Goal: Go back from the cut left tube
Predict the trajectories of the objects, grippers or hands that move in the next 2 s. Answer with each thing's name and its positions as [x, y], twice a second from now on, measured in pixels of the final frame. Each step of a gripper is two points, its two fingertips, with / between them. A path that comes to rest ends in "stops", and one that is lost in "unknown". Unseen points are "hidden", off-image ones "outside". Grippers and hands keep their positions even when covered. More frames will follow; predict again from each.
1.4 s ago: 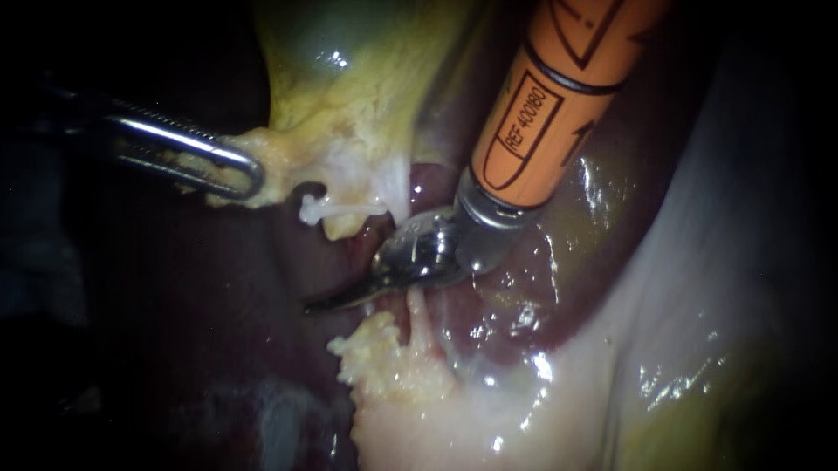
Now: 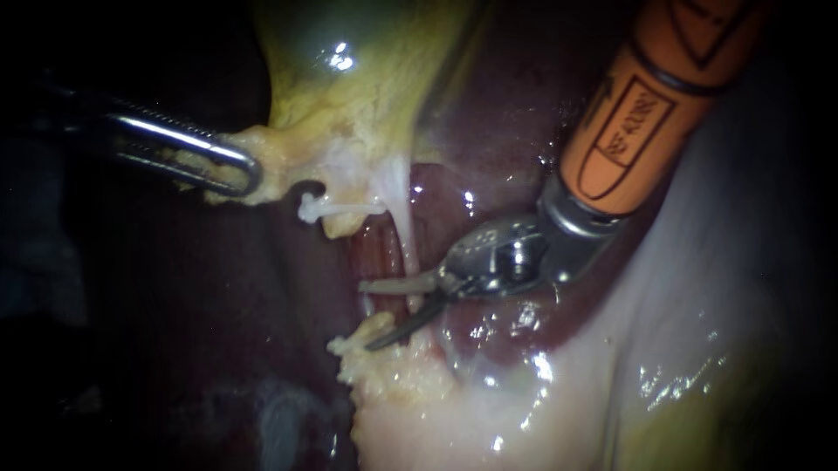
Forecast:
white surgical clip: [340, 207] [339, 206] [338, 204] [342, 205] [359, 208]
left gripper: [259, 171]/[251, 191] [258, 170]/[250, 190] [256, 166]/[248, 187] [262, 165]/[253, 186] [287, 165]/[278, 184]
right gripper: [359, 287]/[367, 347] [441, 263]/[453, 336] [509, 234]/[523, 312] [534, 229]/[547, 309] [534, 230]/[547, 310]

